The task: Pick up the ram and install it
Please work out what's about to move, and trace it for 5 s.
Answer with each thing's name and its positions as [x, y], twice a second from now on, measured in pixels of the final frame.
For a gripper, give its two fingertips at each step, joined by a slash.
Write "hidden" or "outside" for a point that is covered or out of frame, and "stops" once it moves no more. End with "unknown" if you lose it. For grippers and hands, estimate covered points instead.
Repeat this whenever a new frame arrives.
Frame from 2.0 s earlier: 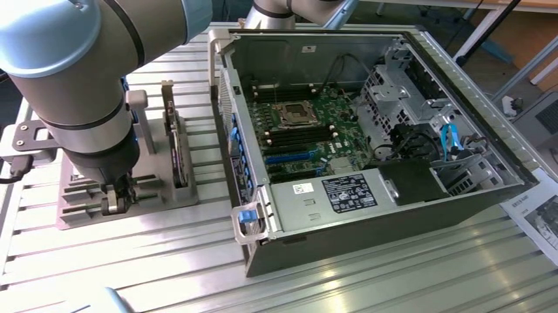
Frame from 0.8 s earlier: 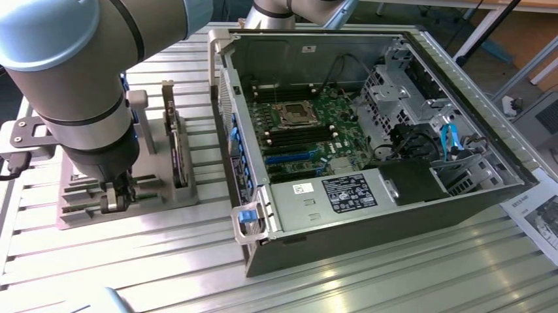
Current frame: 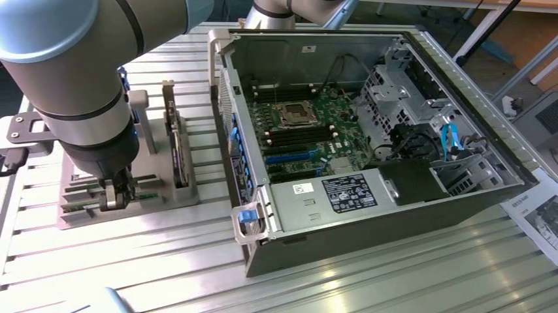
green RAM stick: [110, 201] [110, 200] [110, 200] [110, 200] [110, 199] [109, 198] [108, 197] [107, 195] [106, 192] stops

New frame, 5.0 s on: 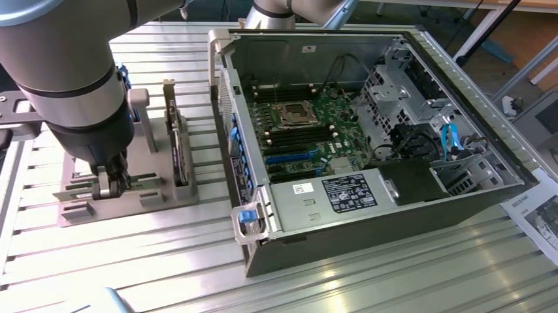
green RAM stick: [106, 190] [105, 190] [104, 188] [103, 187] [103, 186] [102, 184] [101, 181] [100, 179] [98, 175] [95, 170] [93, 165]
gripper: [120, 190]/[119, 185] [119, 189]/[119, 184] [119, 187]/[119, 183] [119, 186]/[119, 182] [119, 185]/[119, 181] [118, 183]/[118, 179] [117, 181]/[117, 176] [117, 178]/[117, 174] [115, 173]/[115, 169] [114, 169]/[114, 164] [112, 164]/[112, 160]

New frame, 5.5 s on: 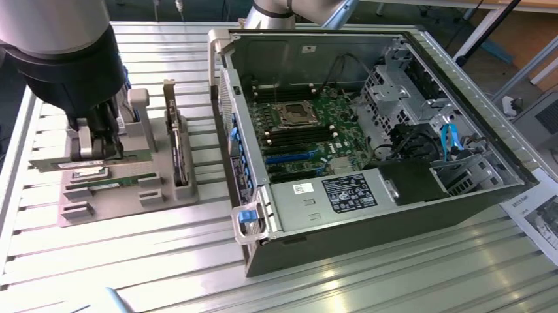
green RAM stick: [91, 161] [87, 154] [84, 147] [81, 140] [77, 133] [74, 128] [71, 123] [71, 120] [79, 119] [88, 119] [99, 118]
gripper: [111, 159]/[111, 155] [109, 152]/[109, 148] [107, 145]/[107, 140] [106, 137]/[106, 133] [103, 130]/[103, 126] [100, 124]/[101, 120] [99, 120]/[100, 116] [99, 116]/[100, 112] [107, 116]/[108, 111] [115, 115]/[116, 111] [125, 114]/[126, 110]

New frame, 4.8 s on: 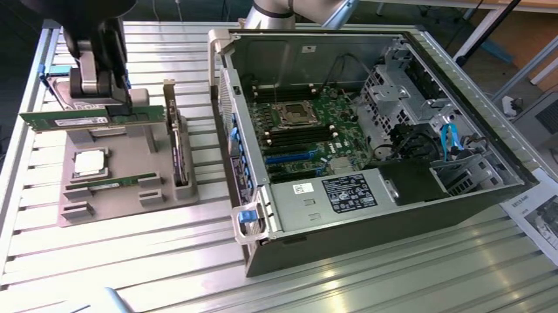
green RAM stick: [93, 118] [108, 117] [125, 116] [144, 114] [166, 112] [187, 111] [209, 109] [231, 107] [249, 106] [269, 104] [290, 102]
gripper: [119, 115]/[120, 110] [134, 114]/[135, 109] [151, 112]/[152, 108] [169, 111]/[170, 107] [191, 110]/[191, 105] [212, 108]/[212, 104] [233, 106]/[233, 103] [255, 105]/[254, 101] [273, 103]/[272, 100] [292, 102]/[291, 98] [312, 101]/[311, 97]

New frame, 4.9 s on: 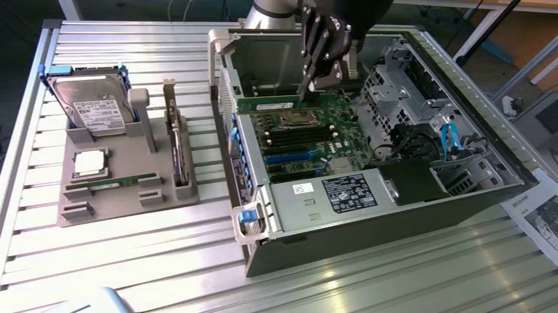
green RAM stick: [287, 103] [303, 102] [316, 101] [331, 100] [339, 99] [341, 99] [340, 101] [339, 102] [339, 102] [338, 100] [336, 98]
gripper: [309, 101]/[308, 97] [325, 100]/[324, 96] [338, 99]/[336, 96] [352, 98]/[350, 95] [360, 98]/[358, 94] [363, 98]/[361, 94] [362, 99]/[360, 96] [361, 100]/[359, 97] [360, 100]/[358, 97] [359, 99]/[357, 95] [357, 96]/[355, 93]

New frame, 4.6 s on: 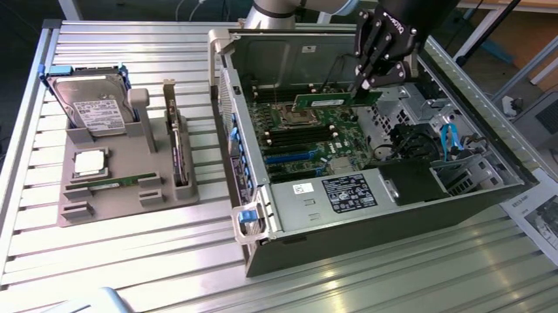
green RAM stick: [337, 100] [336, 98] [335, 96] [333, 96] [331, 94] [327, 91] [325, 89] stops
gripper: [358, 98]/[357, 95] [357, 96]/[355, 92] [355, 94]/[354, 91] [353, 95]/[352, 91] [351, 93]/[349, 89] [347, 89]/[346, 86] [345, 88]/[344, 84] [344, 87]/[342, 83] stops

